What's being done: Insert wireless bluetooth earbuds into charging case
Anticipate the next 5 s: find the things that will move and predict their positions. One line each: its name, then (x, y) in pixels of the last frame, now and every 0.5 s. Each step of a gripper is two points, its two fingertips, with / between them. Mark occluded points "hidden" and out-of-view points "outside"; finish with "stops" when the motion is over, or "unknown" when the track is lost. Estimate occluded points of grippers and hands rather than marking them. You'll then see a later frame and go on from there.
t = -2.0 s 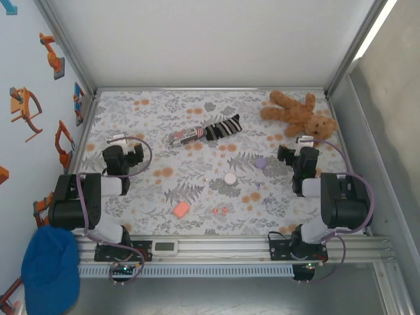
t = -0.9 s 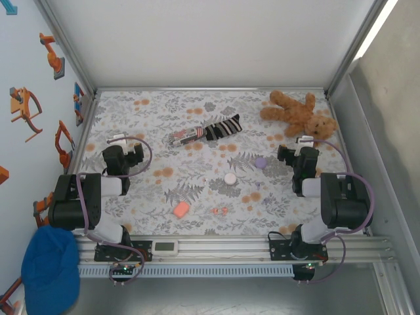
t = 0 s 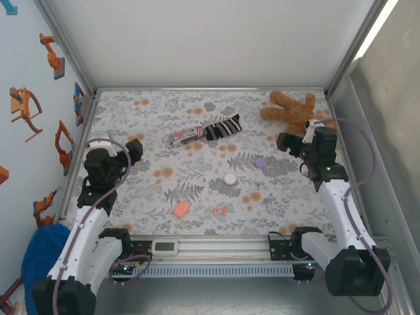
robot's left gripper: (114, 148)/(135, 140) (132, 160)/(150, 153) (133, 163)/(151, 156) (131, 165)/(150, 157) (130, 166)/(149, 158) (129, 167)/(148, 158) (130, 167)/(148, 158) (130, 167)/(148, 158) (130, 167)/(148, 159) (130, 166)/(148, 158) (134, 164)/(153, 157)
robot's right gripper: (282, 135)/(303, 141) (246, 165)/(267, 166) (225, 174)/(245, 172) (219, 172)/(238, 170) (224, 175)/(243, 173) (229, 180)/(248, 178) (228, 181)/(247, 176) (229, 182)/(246, 173) (231, 183)/(244, 176) (231, 181)/(241, 176) (230, 174)/(239, 168)

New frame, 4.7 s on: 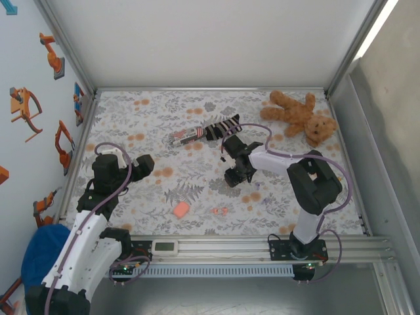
robot's left gripper: (130, 166)/(149, 158) (142, 160)/(159, 155) (161, 152)/(172, 154) (182, 156)/(190, 160) (192, 158)/(199, 163) (202, 164)/(207, 169) (203, 165)/(207, 168) (204, 165)/(207, 168) (205, 165)/(206, 167) (202, 165)/(203, 167) (197, 166)/(199, 169)
robot's right gripper: (232, 181)/(240, 176) (227, 166)/(235, 158) (216, 167)/(221, 155) (210, 167)/(214, 154) (207, 166)/(211, 154) (206, 167)/(209, 154) (205, 167)/(209, 154) (204, 168)/(208, 155) (202, 172)/(208, 152) (214, 172)/(225, 147) (212, 173)/(220, 152)

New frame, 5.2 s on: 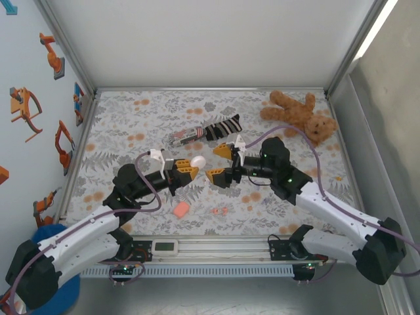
white round charging case: (198, 163) (197, 164) (196, 162) (191, 164) (186, 167) (183, 169) (181, 170) stops
robot's left gripper: (196, 166)/(198, 169) (196, 167)/(197, 170) (196, 166)/(197, 170) (196, 168)/(197, 171) (189, 169)/(190, 173) (179, 174)/(180, 178) stops
robot's right gripper: (207, 170)/(214, 152) (203, 162)/(211, 147) (202, 155)/(211, 141) (202, 146)/(212, 132) (210, 142)/(221, 136) (201, 157)/(209, 156) (190, 173)/(197, 171) (188, 180)/(194, 178) (186, 181)/(191, 179) stops

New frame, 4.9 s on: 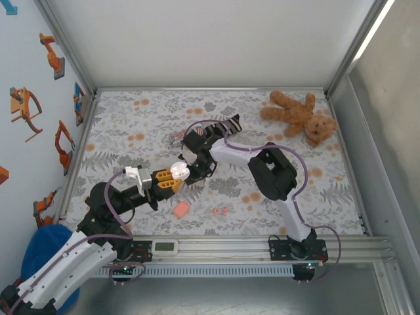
white round charging case: (180, 171) (178, 172) (181, 170) (186, 167) (192, 164) (193, 164) (193, 165) (192, 165) (192, 165) (191, 166) (188, 167)
white earbud: hidden hidden hidden hidden (203, 155) (193, 161) (191, 162) (190, 163) (190, 165) (190, 167) (187, 169)
robot's left gripper: (178, 175)/(180, 179) (177, 175)/(179, 179) (178, 174)/(180, 179) (185, 171)/(187, 174) (192, 169)/(193, 173) (193, 169)/(194, 173) (193, 170)/(194, 173) (192, 170)/(194, 174) (192, 170)/(193, 174) (192, 171)/(193, 175) (189, 171)/(190, 175)
robot's right gripper: (188, 183)/(190, 182) (189, 181)/(191, 180) (198, 161)/(200, 160) (210, 150)/(212, 148) (203, 157)/(205, 154) (193, 161)/(195, 158) (192, 160)/(193, 157) (191, 162)/(193, 159) (191, 164)/(193, 159) (191, 164)/(196, 155) (195, 153)/(211, 136)

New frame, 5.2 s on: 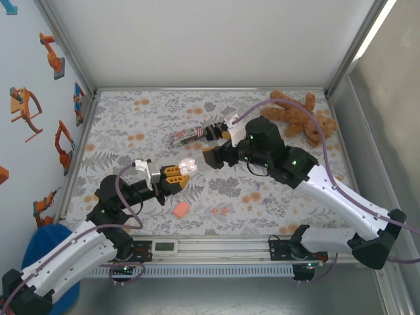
robot's right gripper: (204, 148)/(223, 135) (208, 159)/(226, 154) (201, 177)/(215, 172) (201, 181)/(213, 176) (203, 183)/(214, 178) (206, 184)/(215, 179) (200, 178)/(210, 174) (202, 179)/(210, 175) stops

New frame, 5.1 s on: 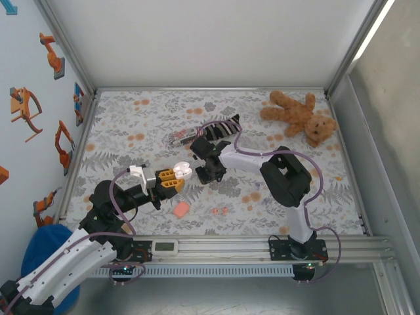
white round charging case: (182, 171) (182, 171) (182, 169) (184, 166) (189, 161) (198, 153) (201, 148) stops
white earbud: (180, 173) (180, 173) (180, 172) (182, 169) (188, 165) (196, 156) (199, 151) stops
robot's left gripper: (181, 175)/(182, 179) (180, 175)/(182, 179) (181, 173)/(183, 176) (181, 170)/(183, 174) (189, 168)/(191, 171) (198, 156)/(199, 160) (201, 153)/(202, 157) stops
robot's right gripper: (204, 179)/(208, 178) (204, 178)/(208, 176) (208, 172)/(212, 170) (213, 157)/(217, 155) (218, 147)/(222, 145) (213, 137)/(217, 135) (207, 136)/(211, 134) (202, 139)/(206, 137) (202, 141)/(206, 139) (200, 144)/(207, 139) (201, 140)/(215, 131)

